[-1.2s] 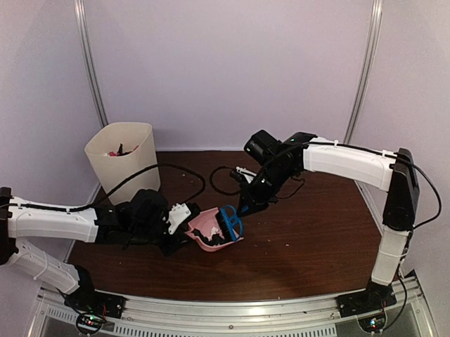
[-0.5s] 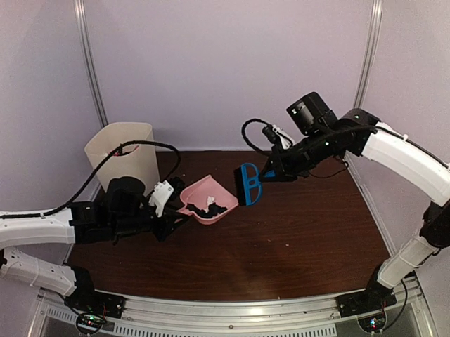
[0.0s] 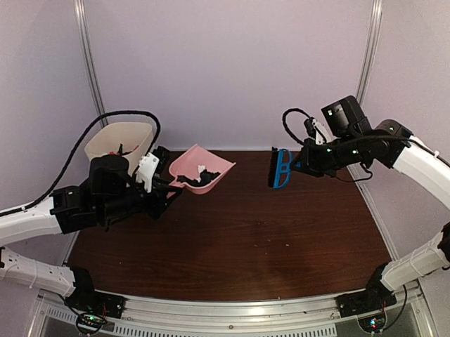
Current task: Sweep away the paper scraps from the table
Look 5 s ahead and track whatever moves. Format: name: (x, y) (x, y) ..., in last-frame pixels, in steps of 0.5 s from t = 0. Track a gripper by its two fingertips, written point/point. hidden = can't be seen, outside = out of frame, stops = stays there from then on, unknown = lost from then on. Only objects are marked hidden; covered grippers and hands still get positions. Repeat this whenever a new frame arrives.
pink dustpan: (198, 171) (173, 136) (151, 116) (144, 108) (131, 108) (124, 103) (118, 96) (117, 104) (119, 97) (142, 87) (181, 149)
blue hand brush: (284, 168) (292, 196) (291, 200) (289, 203) (287, 206) (286, 207) (286, 207) (286, 208) (288, 210) (299, 204) (302, 219)
black paper scraps: (200, 179) (176, 141) (153, 116) (148, 107) hidden hidden (127, 147) hidden hidden hidden hidden
white paper scrap: (202, 169) (173, 135) (149, 115) (141, 110) hidden hidden (124, 142) hidden hidden hidden hidden
robot's left gripper: (174, 186)/(180, 190) (153, 156)/(160, 159) (134, 134)/(141, 134) (125, 125)/(131, 123) (119, 125)/(123, 119) (119, 114)/(120, 106) (115, 107)/(114, 99) (116, 113)/(113, 105) (116, 108)/(114, 100) (132, 100)/(134, 92) (172, 162)/(178, 159)
robot's right gripper: (292, 166)/(293, 167) (298, 194)/(300, 195) (297, 198)/(298, 199) (294, 202)/(295, 203) (292, 204)/(293, 205) (292, 205)/(293, 205) (291, 206)/(292, 206) (292, 206)/(293, 207) (293, 208)/(294, 209) (305, 202)/(306, 203) (316, 221)/(317, 222)

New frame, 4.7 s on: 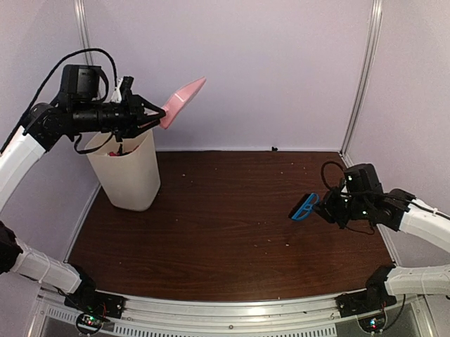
pink dustpan: (179, 104) (183, 190) (185, 243) (182, 252) (179, 254) stops
blue hand brush: (307, 207) (298, 230) (290, 245) (287, 249) stops
robot's left gripper: (159, 120)/(164, 114) (173, 203)/(180, 202) (166, 251)/(173, 253) (166, 268)/(173, 271) (158, 277)/(168, 281) (159, 266)/(175, 272) (166, 227)/(183, 234) (159, 185)/(177, 192) (145, 142)/(166, 145) (123, 123)/(155, 124) (121, 130)/(152, 131)
robot's right gripper: (314, 207)/(315, 208) (311, 232)/(312, 233) (297, 243)/(298, 244) (295, 251)/(301, 255) (296, 253)/(308, 261) (298, 249)/(319, 257) (297, 213)/(323, 220) (300, 164)/(326, 171) (316, 143)/(340, 154) (331, 142)/(352, 156) (331, 143)/(351, 159)

